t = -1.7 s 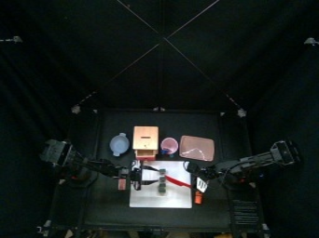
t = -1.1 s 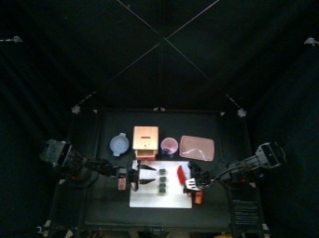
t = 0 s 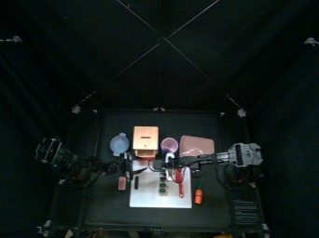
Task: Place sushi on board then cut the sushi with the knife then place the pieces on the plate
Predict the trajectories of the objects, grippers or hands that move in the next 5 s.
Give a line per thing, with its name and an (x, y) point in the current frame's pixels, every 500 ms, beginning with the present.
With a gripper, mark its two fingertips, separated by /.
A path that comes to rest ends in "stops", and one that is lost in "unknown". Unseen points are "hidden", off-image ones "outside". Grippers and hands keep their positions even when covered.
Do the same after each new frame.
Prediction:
dark green sushi piece: (162, 172) hidden hidden hidden (186, 148) stops
robot's right gripper: (166, 176)/(166, 166) (166, 174)/(166, 168) (187, 168)/(189, 162) (187, 148)/(194, 146) (182, 163)/(190, 157) (166, 183)/(167, 172) (164, 180)/(166, 170) (165, 183)/(166, 172) (165, 182)/(167, 172) (167, 180)/(168, 174) (197, 157)/(201, 152)

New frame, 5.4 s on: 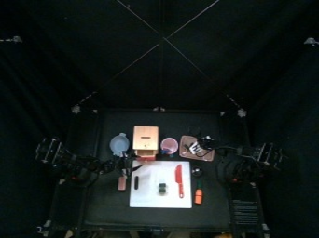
dark green sushi piece: (162, 186) (162, 186) (162, 186) (162, 186) (162, 185) hidden hidden (201, 146) stops
robot's left gripper: (139, 156)/(140, 167) (139, 155)/(141, 166) (140, 156)/(141, 166) (140, 155)/(141, 166) (142, 164)/(141, 176) (138, 164)/(138, 176) stops
robot's right gripper: (193, 149)/(200, 144) (184, 179)/(187, 170) (165, 188)/(167, 178) (165, 189)/(167, 179) (165, 190)/(167, 180) (167, 184)/(169, 177) (193, 163)/(197, 158) (204, 150)/(209, 147) (202, 149)/(210, 145) (179, 183)/(182, 174) (165, 197)/(166, 187)

